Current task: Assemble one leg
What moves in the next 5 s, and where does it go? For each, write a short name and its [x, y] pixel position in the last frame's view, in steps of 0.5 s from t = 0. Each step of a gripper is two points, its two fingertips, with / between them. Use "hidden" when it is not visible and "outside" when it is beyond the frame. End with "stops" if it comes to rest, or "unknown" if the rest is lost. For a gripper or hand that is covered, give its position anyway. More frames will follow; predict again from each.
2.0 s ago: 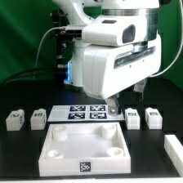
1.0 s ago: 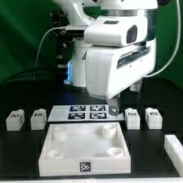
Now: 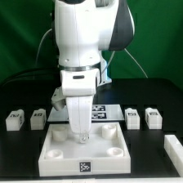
white square tabletop: [85, 148] [85, 148] [82, 150] [86, 152] [101, 154] [121, 157] [134, 159] stops
gripper: [84, 140]/[85, 126] [83, 140]/[84, 129] [84, 135]/[84, 134] [84, 135]/[84, 134] [92, 138]/[92, 137] [123, 144]/[123, 143] [126, 144]/[126, 142] [127, 149]/[124, 138] [127, 151]/[123, 137] [126, 150]/[124, 136] [136, 123]/[150, 114]

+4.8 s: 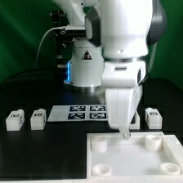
white table leg with tags: [154, 119] [154, 119] [154, 119] [154, 119] [154, 119] [154, 119] [154, 119] [156, 118] [156, 118] [156, 102] [161, 91]
gripper: [128, 133]/[135, 121] [147, 118]/[169, 111] [145, 117]/[173, 111] [149, 116]/[177, 111] [146, 113]/[174, 108] [149, 114]/[175, 112] [148, 121]/[173, 119] [155, 120]/[167, 120] [155, 120]/[167, 120] [156, 106]/[169, 105] [159, 81]/[173, 79]

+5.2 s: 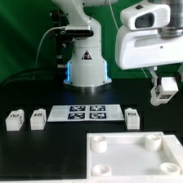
white table leg with tags: [164, 91] [172, 90] [170, 95] [171, 115] [172, 136] [172, 144] [171, 149] stops
gripper: [161, 83]/[175, 81] [165, 72]/[181, 69] [161, 74]/[180, 71] [153, 100]/[172, 97] [162, 119]/[179, 116] [164, 126]/[181, 123] [162, 131]/[179, 128] [152, 134]/outside [150, 135]/outside [149, 134]/outside [150, 136]/outside

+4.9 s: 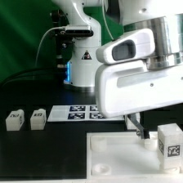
gripper: [149, 136]/outside [153, 142]/outside [164, 139]/[181, 135] [160, 137]/[179, 137] [159, 134]/[173, 140] [161, 133]/[166, 140] [166, 130]/outside [158, 135]/outside [154, 141]/outside [162, 139]/[181, 139] [171, 137]/outside

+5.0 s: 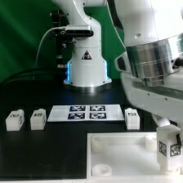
gripper: [171, 137]/outside [175, 136]/outside [156, 136]/outside [152, 140]/outside [163, 137]/[181, 138] [173, 135]/outside [173, 135]/outside [156, 135]/outside [150, 149]/outside [160, 146]/[179, 147] [163, 140]/[172, 147]

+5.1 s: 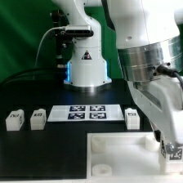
white square tabletop: [134, 159] [134, 159] [134, 159] [134, 159] [134, 159] [134, 158] [134, 158] [134, 158] [134, 158] [134, 158] [133, 153]
gripper: [163, 141]/[170, 148] [155, 138]/[180, 150] [147, 143]/outside [153, 142]/outside [164, 139]/[181, 142] [172, 137]/[177, 147] [165, 136]/outside [154, 142]/outside [153, 146]/outside [165, 145]/outside [173, 143]/[177, 154]

